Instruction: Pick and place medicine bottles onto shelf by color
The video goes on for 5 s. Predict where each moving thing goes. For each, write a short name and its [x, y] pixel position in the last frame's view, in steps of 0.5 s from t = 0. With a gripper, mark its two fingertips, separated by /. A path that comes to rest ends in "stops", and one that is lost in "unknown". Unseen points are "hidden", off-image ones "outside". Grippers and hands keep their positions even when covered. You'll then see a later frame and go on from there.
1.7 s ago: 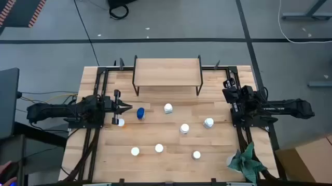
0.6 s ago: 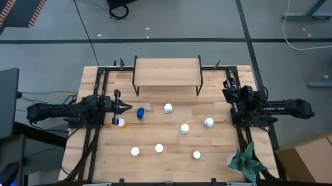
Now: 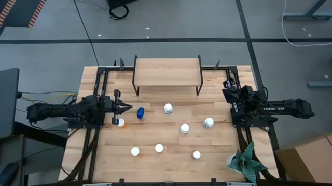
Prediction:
robot's left gripper: [133, 106]/[133, 107] [132, 103]/[132, 104] [138, 93]/[138, 95] [141, 83]/[141, 84] [140, 78]/[140, 80] [140, 78]/[141, 83] [133, 75]/[134, 81] [132, 79]/[133, 86] [133, 80]/[135, 86] [136, 86]/[140, 93] [127, 97]/[132, 103]
robot's right gripper: [222, 90]/[222, 90] [222, 90]/[222, 90] [222, 90]/[222, 90] [222, 88]/[222, 88] [219, 79]/[219, 79] [189, 72]/[189, 72] [189, 51]/[189, 51] [172, 71]/[172, 71] [166, 84]/[166, 84] [173, 99]/[174, 97] [175, 96]/[181, 92]

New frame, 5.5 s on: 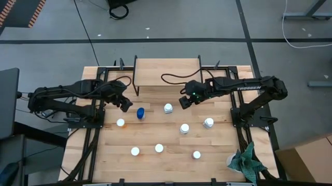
white medicine bottle with dark label: [184, 129] [184, 129] [184, 129] [184, 129] [184, 129] [184, 129] [184, 129] hidden hidden [177, 110] [182, 89]
robot's right gripper: [181, 103]/[189, 100] [183, 112]/[190, 108] [198, 123]/[206, 118] [201, 123]/[209, 117] [195, 124]/[202, 118] [190, 127]/[196, 120] [184, 132]/[188, 124] [183, 133]/[187, 125] [183, 131]/[186, 125] [181, 124]/[184, 119] [182, 83]/[187, 80]

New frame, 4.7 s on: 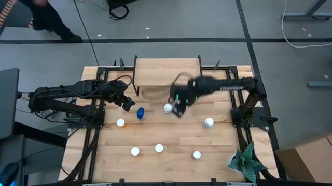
white medicine bottle with dark label: [177, 110] [186, 75] [192, 61] stops
robot's left gripper: [129, 99]/[135, 103] [129, 99]/[135, 103] [129, 99]/[135, 103] [129, 99]/[136, 103] [129, 99]/[136, 103] [129, 99]/[136, 103] [130, 98]/[136, 103] [134, 97]/[140, 102] [158, 97]/[160, 106] [168, 101]/[170, 111] [169, 102]/[171, 112]
robot's right gripper: [177, 108]/[181, 103] [187, 73]/[192, 70] [192, 59]/[197, 56] [189, 59]/[195, 56] [191, 60]/[196, 57] [189, 58]/[195, 55] [191, 56]/[197, 53] [194, 66]/[201, 62] [194, 87]/[201, 81] [196, 92]/[204, 86] [197, 93]/[205, 88]

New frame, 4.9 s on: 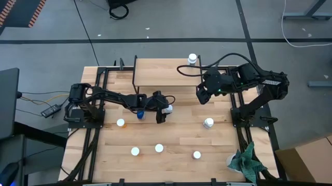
white medicine bottle with blue label: [168, 108] [168, 108] [169, 108] [174, 110] [190, 116] [193, 117] stops
robot's left gripper: [168, 102]/[170, 113] [168, 103]/[171, 113] [169, 104]/[171, 111] [175, 103]/[177, 109] [181, 80]/[182, 85] [180, 94]/[180, 102] [187, 109]/[186, 119] [173, 104]/[173, 113] [156, 94]/[157, 102] [153, 94]/[154, 101] [153, 94]/[154, 101]
robot's right gripper: [197, 93]/[205, 88] [197, 93]/[205, 88] [197, 93]/[205, 88] [197, 93]/[205, 87] [197, 93]/[205, 87] [200, 105]/[207, 99] [204, 119]/[212, 113] [194, 127]/[201, 122] [193, 121]/[200, 117] [192, 124]/[198, 118] [206, 125]/[213, 118]

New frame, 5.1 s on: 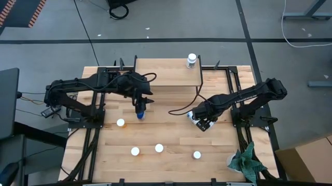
white medicine bottle with pale label: [208, 123] [208, 123] [208, 123] [199, 116] [188, 88] [179, 73] [180, 70] [185, 71] [191, 73] [197, 74] [195, 75]
robot's right gripper: [206, 125]/[213, 118] [206, 127]/[213, 121] [207, 126]/[212, 122] [206, 124]/[210, 120] [192, 87]/[196, 84] [179, 74]/[183, 71] [182, 73]/[186, 70] [186, 75]/[188, 71] [187, 73]/[190, 68] [199, 77]/[202, 72] [197, 78]/[199, 73]

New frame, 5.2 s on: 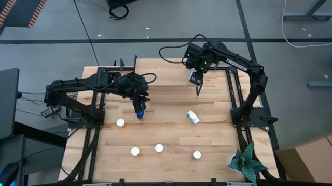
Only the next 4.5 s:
robot's left gripper: [149, 95]/[150, 99] [149, 95]/[150, 99] [149, 95]/[150, 99] [149, 95]/[150, 99] [149, 95]/[150, 100] [149, 95]/[150, 100] [149, 95]/[150, 99] [153, 93]/[154, 98] [138, 96]/[143, 102] [142, 103]/[149, 109]
robot's right gripper: [196, 78]/[198, 73] [195, 78]/[198, 73] [194, 79]/[196, 74] [193, 78]/[196, 73] [194, 77]/[197, 71] [192, 78]/[196, 71] [190, 77]/[194, 71] [193, 74]/[198, 69] [189, 85]/[196, 80] [188, 97]/[194, 91]

